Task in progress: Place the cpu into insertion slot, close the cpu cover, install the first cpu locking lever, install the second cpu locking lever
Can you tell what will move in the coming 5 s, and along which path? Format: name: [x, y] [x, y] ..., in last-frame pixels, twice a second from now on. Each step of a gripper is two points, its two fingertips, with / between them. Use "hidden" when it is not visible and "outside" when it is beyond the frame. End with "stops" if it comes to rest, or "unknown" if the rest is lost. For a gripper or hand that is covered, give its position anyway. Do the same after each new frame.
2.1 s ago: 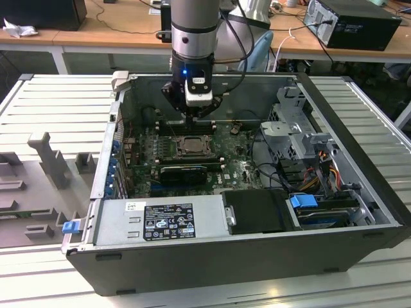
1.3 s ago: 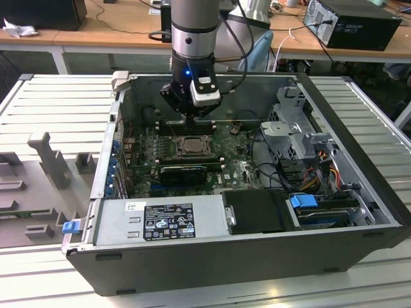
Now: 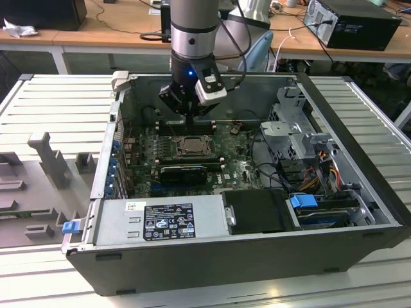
gripper: [190, 129]/[189, 129] [185, 129]/[184, 129] [181, 129]/[181, 129] [181, 130]/[181, 130] [174, 130]/[174, 130] [164, 130]/[164, 130] [161, 128]/[161, 128] [160, 125]/[160, 125] [160, 123]/[160, 123] [161, 123]/[161, 123] [164, 123]/[164, 123]

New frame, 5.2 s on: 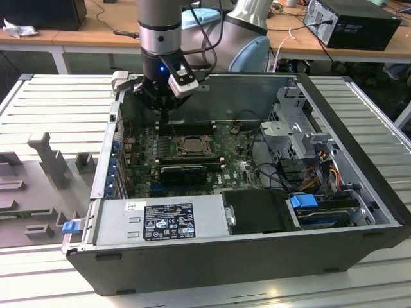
first metal CPU locking lever: [173, 125] [184, 129] [189, 131] stops
gripper: [165, 123]/[165, 123] [168, 123]/[168, 123] [185, 124]/[185, 124] [186, 124]/[185, 124] [186, 124]/[185, 124] [186, 124]/[185, 124] [187, 125]/[186, 125] [192, 128]/[192, 128] [194, 129]/[193, 129] stops

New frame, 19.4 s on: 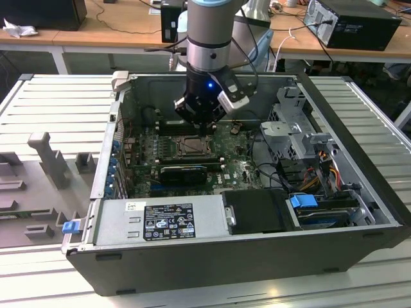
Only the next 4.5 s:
gripper: [202, 136]/[202, 136] [202, 139]/[202, 139] [201, 142]/[200, 143] [201, 148]/[201, 148] [202, 150]/[201, 150] [200, 151]/[200, 151] [192, 152]/[192, 152] [189, 155]/[189, 155] [187, 156]/[186, 156] [183, 155]/[183, 155]

